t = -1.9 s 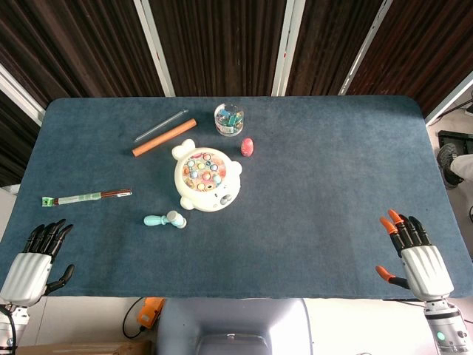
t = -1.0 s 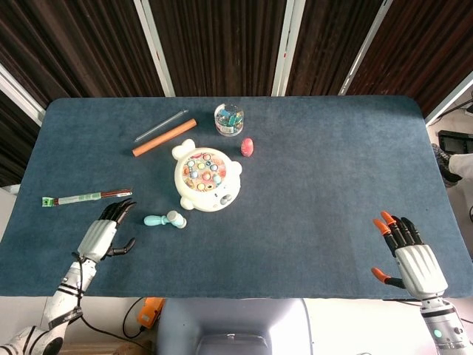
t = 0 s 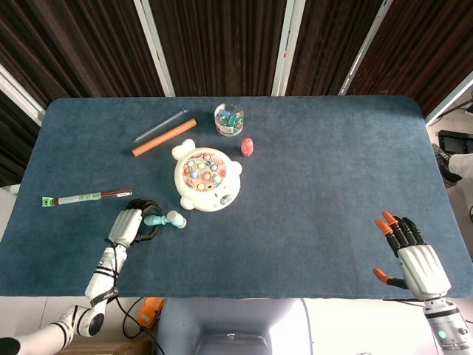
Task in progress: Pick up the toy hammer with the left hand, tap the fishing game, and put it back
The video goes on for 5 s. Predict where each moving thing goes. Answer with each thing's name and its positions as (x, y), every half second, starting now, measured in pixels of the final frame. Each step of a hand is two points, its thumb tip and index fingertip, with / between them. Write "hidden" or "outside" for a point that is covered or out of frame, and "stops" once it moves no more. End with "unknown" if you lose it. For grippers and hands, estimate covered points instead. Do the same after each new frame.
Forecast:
light blue toy hammer: (166, 220) (168, 219) (169, 220) (169, 221) (164, 218) (158, 214) (159, 208) (176, 186) (185, 173) (187, 172) (190, 173)
left robot hand: (157, 226)/(161, 212) (163, 225)/(166, 214) (166, 226)/(169, 215) (165, 227)/(168, 216) (161, 224)/(163, 214) (157, 220)/(158, 211) (157, 216)/(157, 204) (175, 194)/(174, 182) (185, 181)/(184, 170) (186, 180)/(186, 170) (189, 181)/(188, 171)

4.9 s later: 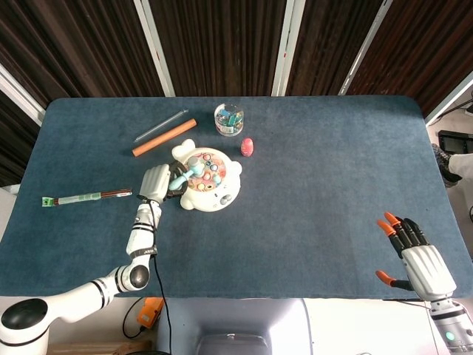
light blue toy hammer: (188, 172) (197, 177) (185, 191) (173, 205) (164, 215) (163, 219) (163, 219) (164, 217) (163, 220) stops
left robot hand: (187, 180)/(186, 170) (197, 185)/(196, 175) (185, 198)/(184, 188) (173, 212)/(172, 200) (165, 222)/(164, 211) (164, 224)/(163, 213) (162, 224)/(163, 212) (160, 223)/(162, 207) (160, 226)/(166, 201) (159, 228)/(162, 199) (157, 230)/(159, 197)

